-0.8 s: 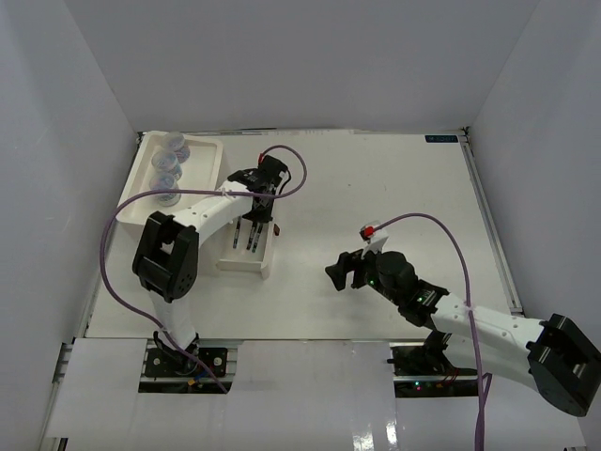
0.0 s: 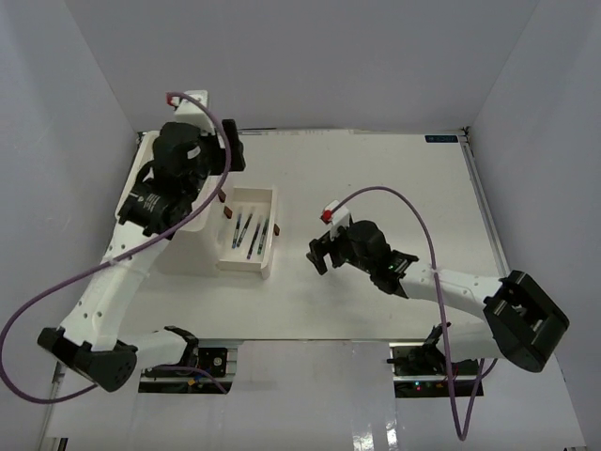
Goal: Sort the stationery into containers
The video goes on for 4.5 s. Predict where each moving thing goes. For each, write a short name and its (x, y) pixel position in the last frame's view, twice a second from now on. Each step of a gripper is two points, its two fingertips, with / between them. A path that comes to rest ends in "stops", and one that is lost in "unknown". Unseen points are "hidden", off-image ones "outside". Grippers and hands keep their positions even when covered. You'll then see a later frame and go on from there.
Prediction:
white drawer with brown handle: (247, 231) (247, 231) (244, 231) (227, 231) (206, 231) stops
green pen: (263, 237) (263, 237) (260, 237) (243, 235) hidden hidden hidden hidden hidden hidden
dark pen: (254, 240) (254, 240) (251, 240) (233, 239) hidden hidden hidden hidden hidden hidden
robot's left gripper: (204, 145)/(240, 144) (122, 160)/(154, 145) (117, 173)/(145, 157) (132, 174)/(156, 160) (135, 174)/(158, 159) (133, 175)/(156, 160) (106, 152)/(137, 138) (133, 166)/(175, 169) (139, 208)/(179, 209) (141, 220)/(179, 217)
robot's right gripper: (307, 254)/(329, 236) (280, 245)/(295, 223) (269, 249)/(278, 227) (253, 240)/(259, 220) (230, 227)/(235, 209) (233, 233)/(238, 216) (300, 172)/(321, 153) (431, 175)/(473, 171) (456, 214)/(499, 211) (454, 222)/(496, 219)

